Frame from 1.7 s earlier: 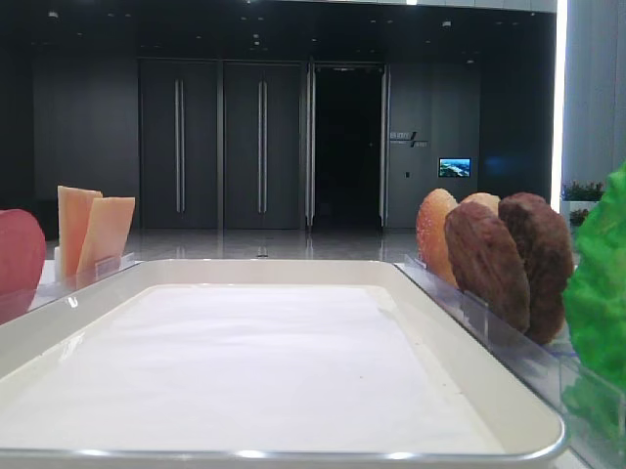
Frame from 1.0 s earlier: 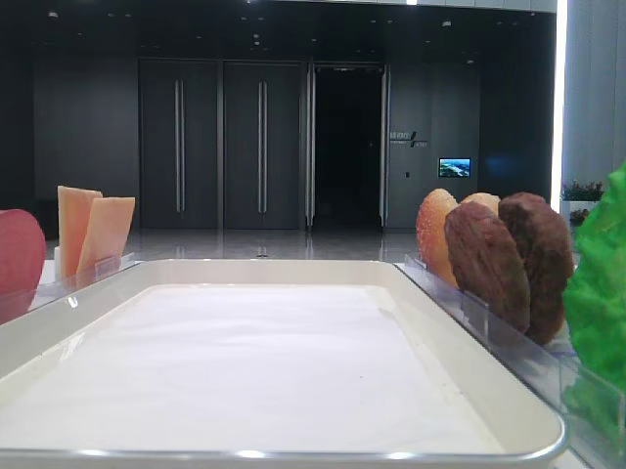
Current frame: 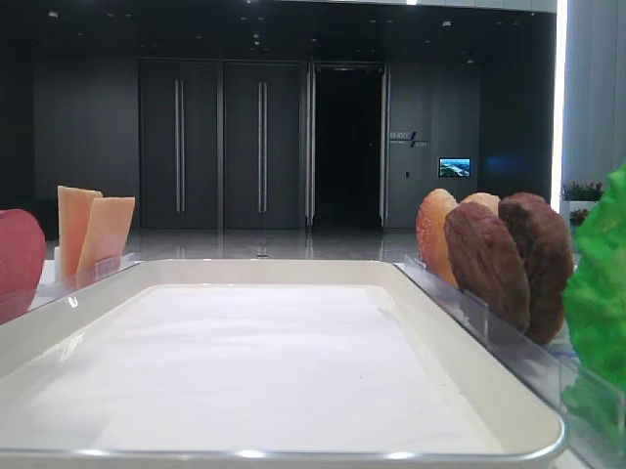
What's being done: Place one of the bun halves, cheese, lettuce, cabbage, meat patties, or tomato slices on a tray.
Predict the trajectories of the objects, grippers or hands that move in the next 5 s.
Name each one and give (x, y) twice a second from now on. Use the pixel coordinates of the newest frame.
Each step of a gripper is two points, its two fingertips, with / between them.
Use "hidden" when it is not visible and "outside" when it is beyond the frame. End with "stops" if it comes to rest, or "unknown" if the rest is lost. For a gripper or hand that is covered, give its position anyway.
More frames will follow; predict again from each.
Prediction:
bottom bun half: hidden hidden hidden hidden (118, 48) (221, 136) (260, 263) (261, 303) (259, 304) (258, 314) (244, 340)
black robot gripper: outside outside outside outside outside (233, 119)/(168, 137) (255, 204)/(195, 221) (255, 244)/(198, 259) (253, 247)/(196, 261) (252, 259)/(194, 272) (220, 272)/(154, 291)

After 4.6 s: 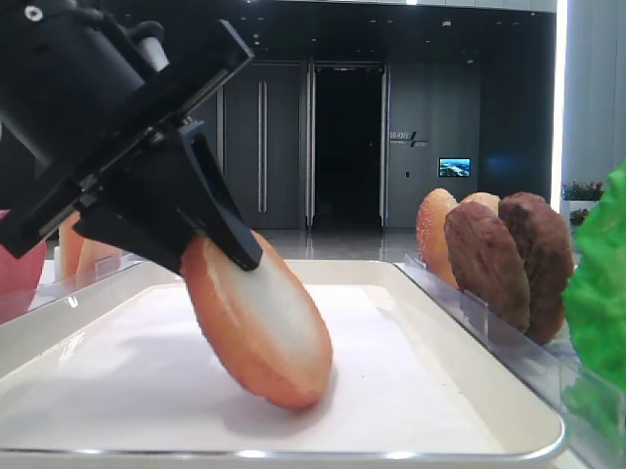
bottom bun half: (257, 319) (239, 348) (221, 378) (217, 385) stops
black robot gripper: (251, 264)/(194, 277) (208, 275)/(139, 297) (165, 286)/(84, 318) (95, 204)/(31, 232) (48, 138)/(0, 161) outside outside outside outside outside outside

